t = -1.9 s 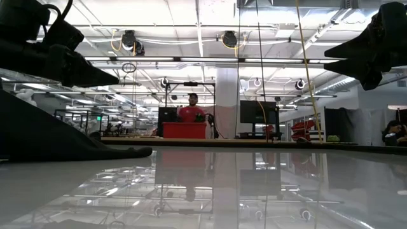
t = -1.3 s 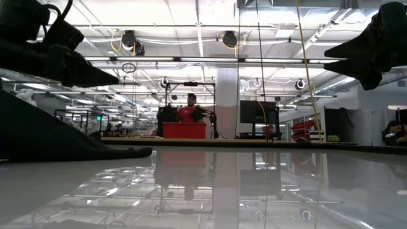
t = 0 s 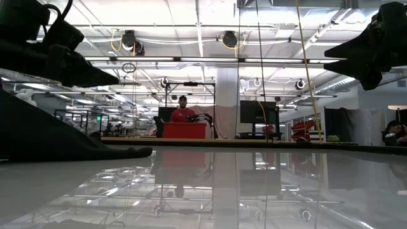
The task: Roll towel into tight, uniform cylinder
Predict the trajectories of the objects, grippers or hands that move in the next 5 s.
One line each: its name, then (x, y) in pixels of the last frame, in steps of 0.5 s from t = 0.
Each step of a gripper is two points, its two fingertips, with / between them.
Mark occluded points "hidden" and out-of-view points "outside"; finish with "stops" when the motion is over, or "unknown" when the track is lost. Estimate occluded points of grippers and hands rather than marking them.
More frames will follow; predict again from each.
robot's right gripper: (325, 55)/(324, 66) (325, 55)/(324, 66) (325, 55)/(324, 66) (325, 55)/(324, 66) (325, 55)/(324, 66) (325, 49)/(324, 62) outside/(340, 18) outside (309, 3)/(302, 12) outside outside

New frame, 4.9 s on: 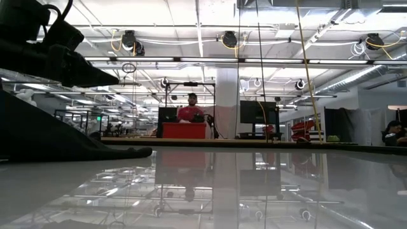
black towel: (45, 134) (45, 134) (45, 134) (45, 134) (45, 134) (45, 134) (45, 134) (48, 132) (64, 116) (95, 101) (132, 111)
robot's left gripper: (118, 81)/(116, 80) (118, 81)/(116, 80) (118, 81)/(116, 81) (118, 81)/(116, 80) (118, 81)/(116, 80) (118, 82)/(116, 81) (118, 82)/(116, 81) (118, 81)/(116, 81) (120, 69)/(119, 67) (118, 24)/(116, 16) (131, 47)/(128, 35)
robot's right gripper: outside outside outside outside (178, 52)/(169, 60) (132, 91)/(128, 94) (132, 121)/(130, 121) (134, 155)/(134, 154) (165, 109)/(165, 109) (193, 20)/(193, 20) (235, 8)/(235, 8)

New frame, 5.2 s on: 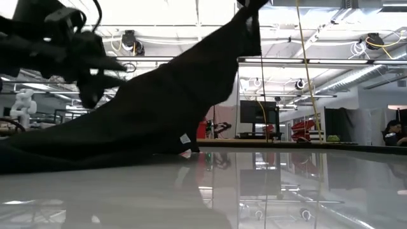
black towel: (143, 114) (146, 114) (151, 114) (154, 114) (167, 102) (226, 52) (249, 55) (238, 110) (241, 145) (245, 153) (245, 153)
robot's left gripper: (128, 82)/(125, 68) (86, 146)/(83, 140) (77, 152)/(74, 151) (90, 140)/(90, 140) (128, 27)/(128, 27) outside outside (156, 18)/(156, 18) (139, 63)/(138, 66) (190, 41)/(183, 28) (163, 155)/(149, 149)
robot's right gripper: (249, 16)/(249, 16) (255, 18)/(255, 18) (257, 19)/(257, 19) (265, 23)/(265, 23) (267, 22)/(267, 22) outside outside (310, 30)/(309, 30) (314, 54)/(309, 56) (306, 14)/(299, 29) (272, 69)/(274, 76)

